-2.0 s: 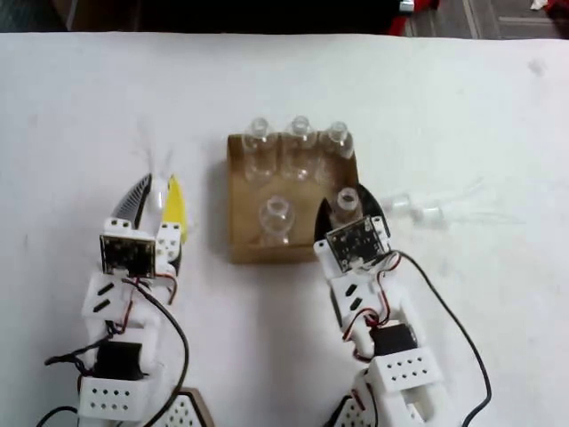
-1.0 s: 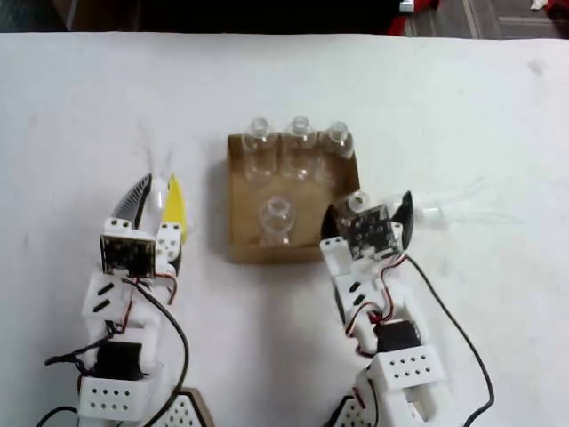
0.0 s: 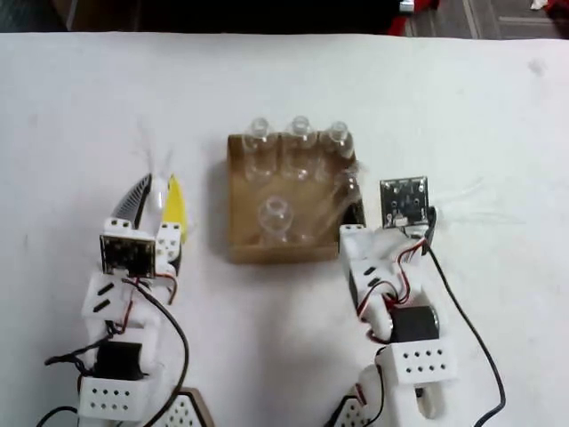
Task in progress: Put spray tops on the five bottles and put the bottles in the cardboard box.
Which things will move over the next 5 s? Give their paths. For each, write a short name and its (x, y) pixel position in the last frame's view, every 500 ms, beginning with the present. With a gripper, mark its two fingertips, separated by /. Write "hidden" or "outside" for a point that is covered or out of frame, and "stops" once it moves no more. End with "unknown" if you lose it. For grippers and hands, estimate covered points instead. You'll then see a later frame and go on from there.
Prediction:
right gripper: (352, 181)/(431, 206) (351, 184)/(421, 202) (349, 187)/(411, 198) (348, 189)/(402, 196) (345, 189)/(397, 196) (343, 189)/(392, 196) (342, 189)/(390, 196) (340, 190)/(387, 197) (330, 194)/(375, 201) (320, 199)/(362, 205) (313, 204)/(353, 211)

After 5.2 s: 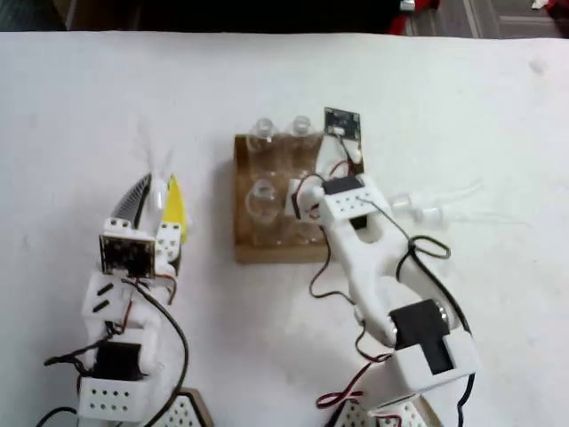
clear plastic bottle: (325, 211) (324, 208) (333, 201) (348, 181) (402, 181) (454, 193) (469, 220) (452, 264) (447, 271) (445, 247) (442, 238)
clear plastic bottle: (265, 152) (251, 153) stops
clear plastic bottle: (301, 149) (285, 150) stops
left gripper: (150, 173)/(172, 174) (150, 173)/(172, 174) (150, 173)/(172, 174) (154, 173)/(176, 175) (159, 173)/(181, 176) (160, 174)/(182, 176) stops
right gripper: (311, 206)/(350, 213) (314, 201)/(342, 215) (322, 193)/(351, 208) (333, 176)/(367, 187) (380, 183)/(422, 185) (429, 197)/(474, 199) (444, 226)/(489, 231) (430, 271)/(475, 277) (425, 275)/(470, 279) (426, 241)/(467, 247) (427, 223)/(463, 230)

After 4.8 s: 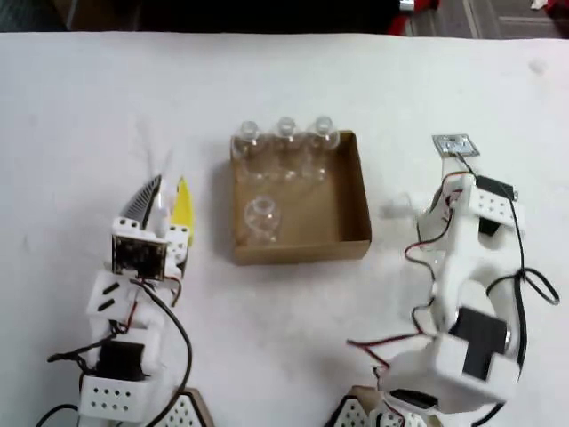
clear plastic bottle: (442, 238) (442, 238) (451, 221) (389, 198) (351, 186) (340, 191) (336, 202) (332, 210) (332, 211) (335, 213) (341, 215)
left gripper: (161, 174)/(182, 176) (167, 175)/(189, 178) (174, 176)/(196, 179) (191, 181)/(212, 186) (197, 183)/(219, 189) stops
right gripper: (427, 223)/(464, 230) (427, 223)/(462, 230) (440, 192)/(467, 196) (385, 151)/(410, 151) (343, 142)/(366, 139) (328, 156)/(351, 153) (326, 171)/(350, 169) (320, 182)/(342, 178) (317, 185)/(342, 177) (317, 188)/(350, 178) (320, 189)/(366, 178)

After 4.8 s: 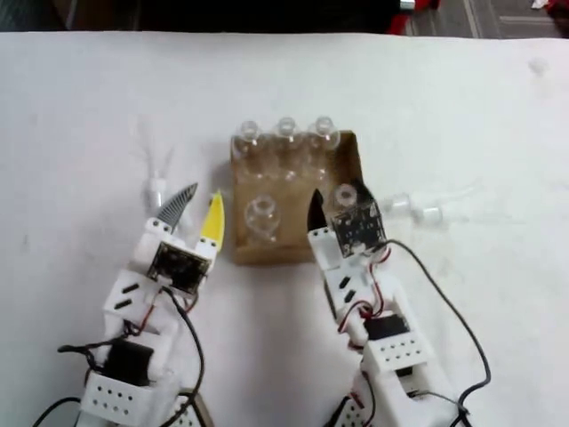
left gripper: (197, 183)/(219, 189) (197, 183)/(219, 189) (197, 183)/(219, 189) (197, 183)/(219, 189) (195, 183)/(217, 189) (162, 176)/(185, 179) (122, 172)/(144, 176) (121, 171)/(143, 175) (143, 168)/(165, 170) (156, 168)/(190, 169) (148, 165)/(194, 165)
right gripper: (317, 189)/(357, 179) (326, 190)/(379, 177) (341, 192)/(393, 183) (355, 194)/(408, 189) (381, 195)/(434, 198) (417, 194)/(446, 200) (423, 193)/(434, 196) stops

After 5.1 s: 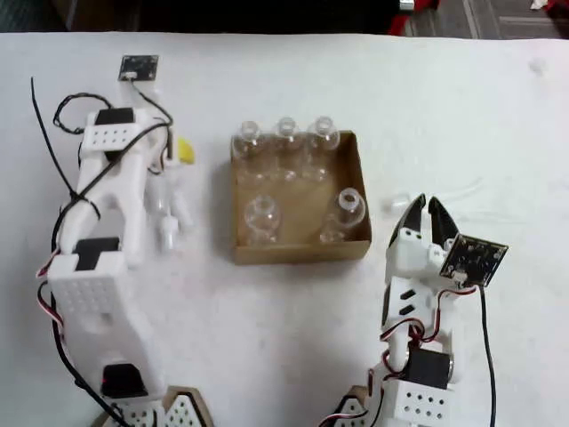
white spray top: (156, 180) (156, 180) (148, 199) (138, 218) (149, 234) (167, 239) (167, 239) (167, 239) (167, 239) (167, 239) hidden
white spray top: (167, 216) (167, 216) (133, 223) (113, 232) (113, 242) (112, 245) (112, 245) hidden hidden hidden hidden
white spray top: (175, 199) (175, 199) (153, 222) (140, 239) (137, 245) (133, 246) (133, 246) (133, 246) (133, 246) hidden hidden
left gripper: (147, 164)/(193, 163) (156, 180)/(178, 181) (118, 201)/(135, 201) (97, 217)/(111, 218) (94, 221)/(123, 219) (75, 213)/(120, 204) (79, 188)/(125, 182) (110, 194)/(144, 210) (141, 217)/(154, 255) (165, 225)/(165, 269) (180, 225)/(178, 267)

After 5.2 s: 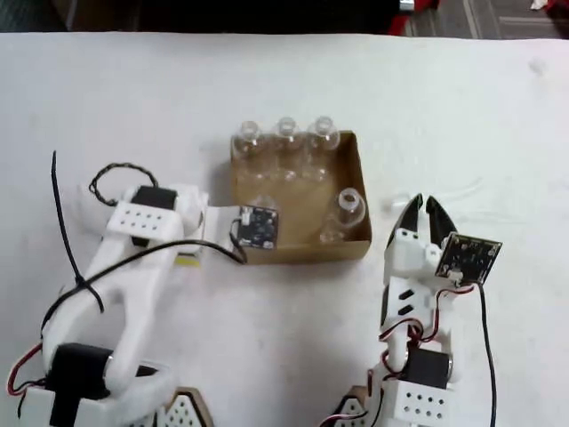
clear plastic bottle: (262, 220) (262, 220) (262, 220) (262, 220) (262, 220) (262, 220) (262, 220) (262, 220) (268, 217) (276, 213) (276, 213)
white spray top: hidden hidden hidden hidden hidden hidden hidden (240, 189) (241, 184) (242, 174) (242, 174)
left gripper: (182, 222)/(180, 264) (173, 228)/(174, 272) (176, 226)/(178, 269) (176, 230)/(179, 274) (176, 236)/(179, 265) (183, 206)/(192, 228) (195, 154)/(213, 172) (208, 101)/(235, 116) (201, 102)/(227, 111) (181, 138)/(199, 141) (192, 151)/(238, 153)

